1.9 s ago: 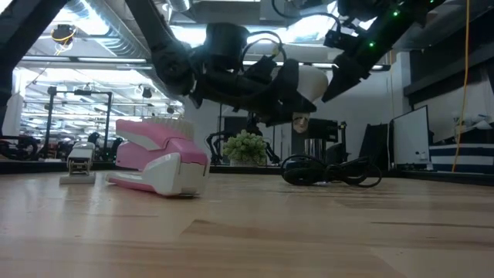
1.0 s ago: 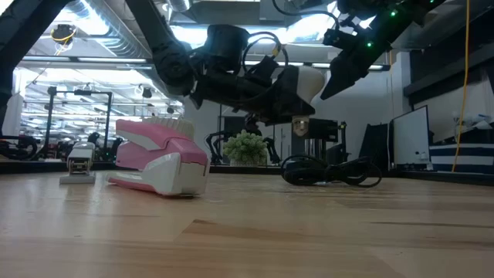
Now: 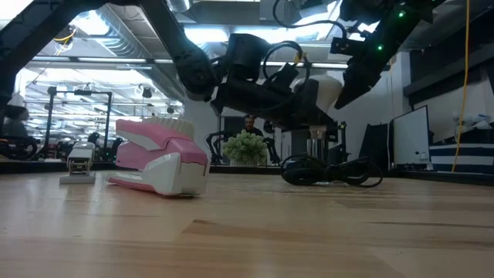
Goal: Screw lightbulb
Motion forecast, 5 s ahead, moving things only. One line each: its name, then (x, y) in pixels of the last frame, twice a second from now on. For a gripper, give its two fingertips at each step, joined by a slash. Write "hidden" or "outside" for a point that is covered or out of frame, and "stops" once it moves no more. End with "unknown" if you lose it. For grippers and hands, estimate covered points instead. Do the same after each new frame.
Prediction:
robot's left gripper: (324, 125)/(332, 122) (322, 130)/(331, 128) (320, 134)/(329, 133) stops
robot's right gripper: (335, 106)/(338, 102) (334, 106)/(335, 105) (336, 106)/(340, 101) (341, 78)/(346, 76) (344, 70)/(345, 70) (343, 68)/(343, 68) (323, 80)/(323, 80) (323, 89)/(323, 89) (322, 89)/(322, 89) (317, 80)/(317, 80) (313, 89)/(313, 89)

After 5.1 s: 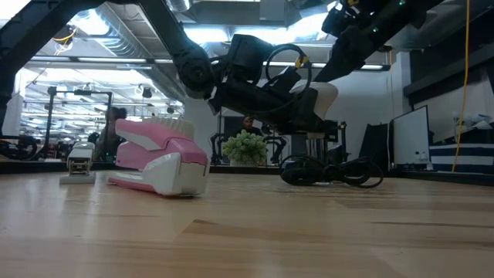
bundled black power cord: (331, 171) (331, 171) (331, 171) (331, 171) (331, 171) (331, 171) (331, 171) (322, 171) (317, 171) stops
robot's left gripper: (320, 136)/(328, 134) (321, 134)/(329, 132) (320, 134)/(328, 132) (319, 133)/(328, 132) (318, 136)/(326, 135) (313, 140)/(328, 139) (316, 135)/(330, 132) (310, 128)/(324, 125) (302, 125)/(315, 120) (321, 110)/(330, 105) (328, 96)/(328, 96)

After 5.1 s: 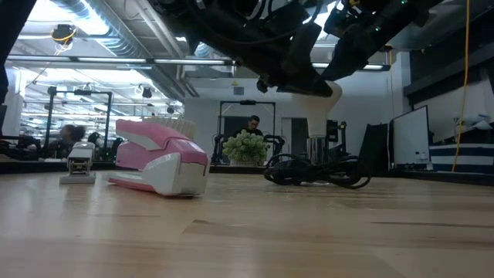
robot's left gripper: (329, 92)/(329, 92) (314, 91)/(314, 91) (306, 88)/(306, 88) (299, 90)/(299, 90) (290, 90)/(290, 90) (296, 56)/(296, 56) (318, 69)/(318, 69) (309, 85)/(309, 85) (294, 88)/(294, 88) (290, 82)/(290, 82) (319, 60)/(319, 60)

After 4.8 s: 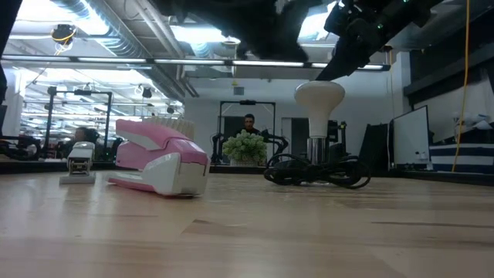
robot's left gripper: (308, 57)/(308, 57) (320, 81)/(320, 81) (312, 86)/(312, 86) (297, 90)/(297, 90) (297, 90)/(297, 90) (317, 79)/(317, 79) (311, 87)/(311, 87) (296, 95)/(296, 95) (302, 80)/(302, 80) (320, 63)/(320, 63) (325, 88)/(325, 88)

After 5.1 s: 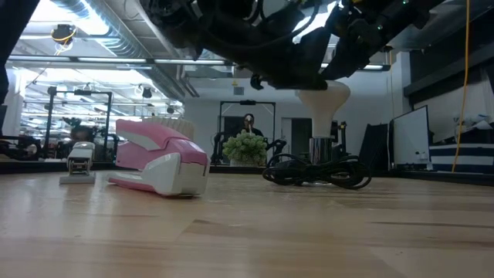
white light bulb: (323, 109) (323, 110) (328, 110) (334, 111) (338, 112) stops
chrome lamp socket base: (320, 164) (320, 164) (330, 164) (340, 164) stops
bundled black power cord: (317, 171) (312, 171) (298, 171) (287, 170) stops
robot's left gripper: (326, 84)/(326, 84) (312, 87)/(312, 87) (299, 95)/(299, 95) (299, 96)/(299, 96) (299, 96)/(299, 96) (300, 94)/(300, 94) (310, 79)/(310, 79) (325, 65)/(325, 65) (327, 69)/(327, 69) (327, 72)/(327, 72) (336, 58)/(336, 58)
robot's right gripper: (318, 89)/(318, 89) (318, 90)/(318, 90) (319, 89)/(319, 89) (321, 94)/(321, 94) (329, 87)/(329, 87) stops

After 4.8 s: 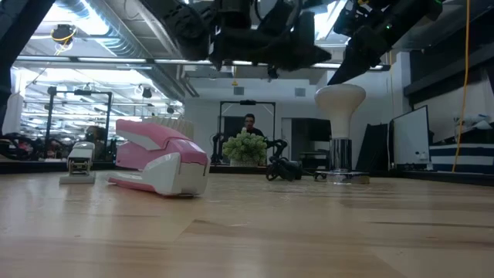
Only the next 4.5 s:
robot's left gripper: (330, 56)/(330, 56) (333, 74)/(333, 74) (331, 81)/(331, 81) (330, 84)/(330, 84) (330, 84)/(330, 84) (330, 84)/(330, 84) (332, 79)/(332, 79) (338, 76)/(338, 76) (333, 86)/(333, 86) (324, 91)/(324, 91)
robot's right gripper: (329, 86)/(329, 86) (329, 86)/(329, 86) (329, 86)/(329, 86) (326, 83)/(326, 83) (346, 72)/(346, 72) (351, 89)/(351, 89) stops

